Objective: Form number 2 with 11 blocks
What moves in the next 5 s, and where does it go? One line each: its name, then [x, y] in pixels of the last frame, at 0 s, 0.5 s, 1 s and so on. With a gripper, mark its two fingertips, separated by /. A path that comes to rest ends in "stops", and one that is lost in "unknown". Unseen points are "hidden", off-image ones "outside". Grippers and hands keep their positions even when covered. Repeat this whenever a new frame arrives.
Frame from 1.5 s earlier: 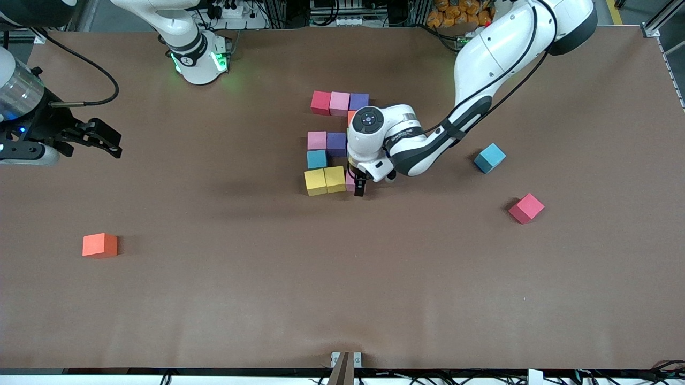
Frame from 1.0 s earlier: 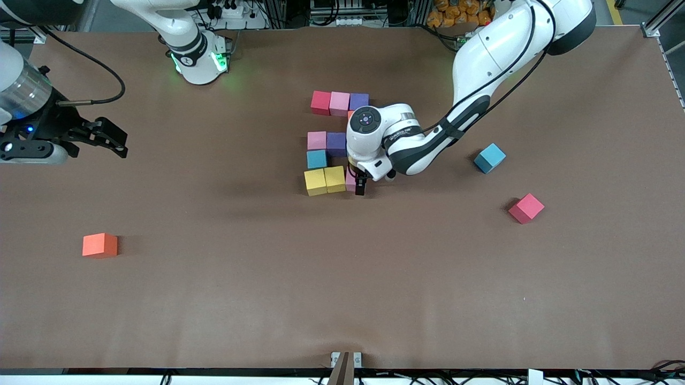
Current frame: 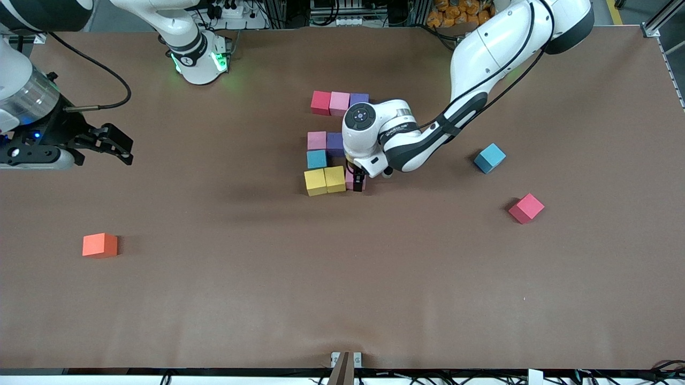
robot's left gripper: [358, 187]/[360, 162] [359, 188]/[360, 163] [357, 187]/[358, 161] [356, 186]/[359, 158] [353, 181]/[365, 154] [384, 168]/[409, 145] [408, 170]/[439, 153] [425, 177]/[460, 165] [443, 181]/[483, 175] [475, 177]/[518, 175] [531, 164]/[578, 166]
robot's right gripper: [86, 162]/[130, 162] [82, 164]/[127, 163] [65, 165]/[110, 162] [48, 168]/[95, 162] [60, 170]/[105, 162] [87, 148]/[131, 137] [103, 146]/[146, 134] [94, 148]/[138, 139] [85, 158]/[128, 158] [75, 162]/[118, 164] [65, 162]/[109, 163]

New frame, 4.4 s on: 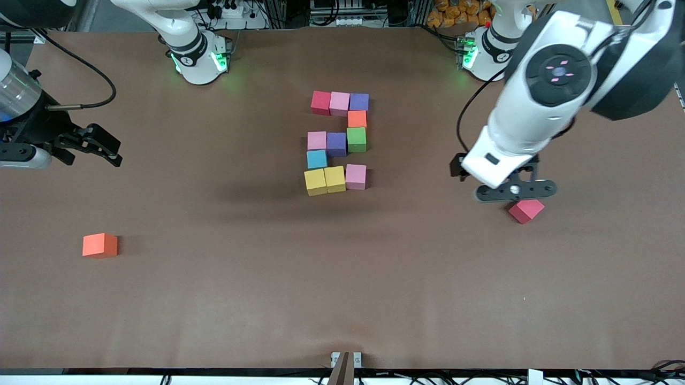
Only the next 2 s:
robot's left gripper: [462, 178]/[504, 174] [517, 172]/[563, 173] [562, 145]/[612, 146] [580, 135]/[630, 135] [581, 126]/[630, 126]
robot's right gripper: [77, 162]/[120, 163] [70, 162]/[113, 164] [63, 161]/[107, 162] stops

